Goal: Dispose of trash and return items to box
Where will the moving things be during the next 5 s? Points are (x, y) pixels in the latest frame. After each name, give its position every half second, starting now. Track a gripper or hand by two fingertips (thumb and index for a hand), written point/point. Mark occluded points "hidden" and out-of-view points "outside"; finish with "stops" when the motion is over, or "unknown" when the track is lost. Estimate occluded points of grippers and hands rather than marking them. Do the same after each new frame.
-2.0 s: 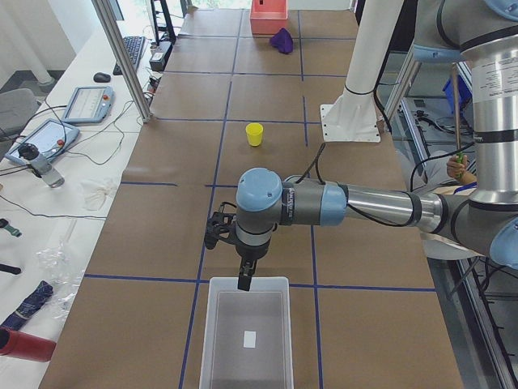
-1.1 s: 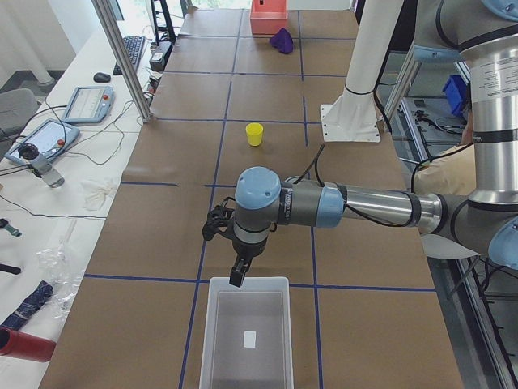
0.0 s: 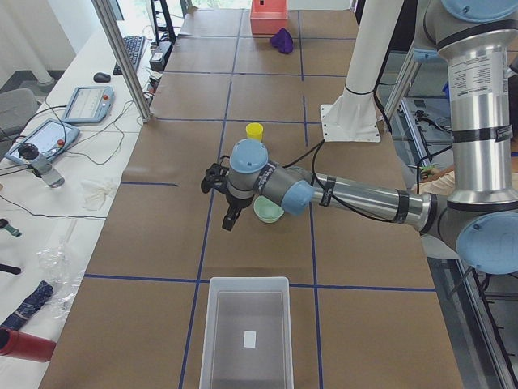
yellow cup: (254, 134) hidden hidden (254, 134) (254, 134) (254, 134) (256, 135) (251, 139) (241, 146) (230, 154) (222, 184)
human hand on the right: outside (494, 148)/(497, 135) (496, 149)/(498, 136) (499, 151)/(499, 139) (499, 152)/(498, 141) (498, 152)/(497, 142) (487, 147)/(487, 137) (478, 146)/(478, 137) (471, 151)/(473, 143) (464, 155)/(467, 149) outside
robot's left gripper: (229, 231)/(241, 208) (244, 175)/(249, 154) (259, 150)/(260, 131) (259, 144)/(259, 128) (259, 144)/(259, 129) (257, 146)/(257, 132) (255, 149)/(255, 137) (258, 144)/(258, 143) (244, 126)/(244, 125) (226, 143)/(226, 142) (215, 209)/(216, 208)

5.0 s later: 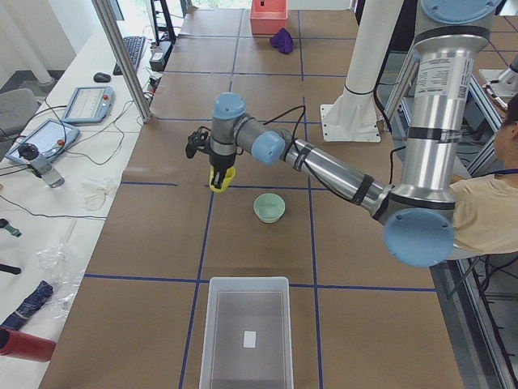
yellow cup: (222, 178) (234, 268) hidden hidden hidden (257, 312) stops
purple cloth: (282, 41) (282, 41) (282, 41) (282, 41) (282, 41) (282, 41) (282, 41) (282, 41) (282, 41) (280, 40) (277, 27)
robot's left gripper: (216, 203)/(216, 202) (218, 295)/(218, 293) (242, 320)/(242, 319) (249, 317)/(250, 315) (255, 323)/(255, 321) (247, 321)/(253, 301) (226, 290)/(234, 260) (221, 254)/(227, 225) (220, 240)/(227, 213) (218, 233)/(226, 206) (221, 215)/(228, 189)
robot's right gripper: (263, 7)/(263, 1) (263, 7)/(263, 1) (263, 7)/(263, 1) (263, 8)/(263, 2) (263, 8)/(263, 3) (263, 8)/(263, 2) (263, 13)/(263, 9) (278, 29)/(280, 24) (283, 37)/(284, 31) (281, 37)/(281, 35) (275, 16)/(275, 15)

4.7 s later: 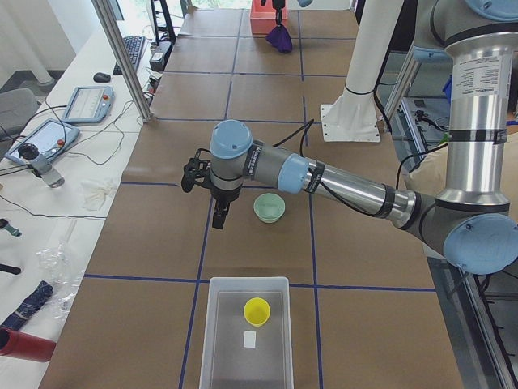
light green bowl: (270, 207) (270, 207) (270, 207) (270, 207) (270, 207) (270, 207) (271, 207) (272, 207) (273, 207) (266, 230) (252, 290)
purple cloth: (280, 39) (275, 20) (270, 1) (270, 6) (270, 11) stops
robot's left gripper: (219, 226)/(227, 200) (222, 212)/(228, 186) (225, 204)/(231, 179) (236, 197)/(240, 174) (250, 215)/(254, 194) (266, 230)/(271, 210) (271, 231)/(275, 212) (272, 225)/(273, 222) (272, 219)/(272, 218) (255, 225)/(256, 224) (233, 304)/(234, 303)
robot's right gripper: (280, 32)/(280, 32) (273, 5)/(273, 5) outside outside outside (262, 4)/outside stops

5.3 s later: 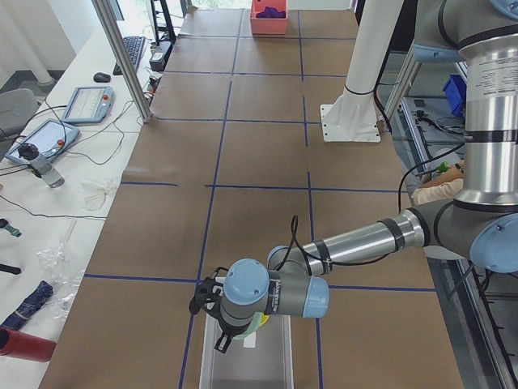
light green bowl: (244, 321) (245, 344) (246, 354) (243, 362) stops
robot's left gripper: (229, 338)/(229, 336) (235, 366)/(235, 365) (239, 374)/(239, 373) (225, 362)/(232, 334) (211, 288)/(219, 256) (216, 244)/(223, 216) (225, 243)/(231, 215) (231, 252)/(236, 224) (230, 259)/(237, 231) stops

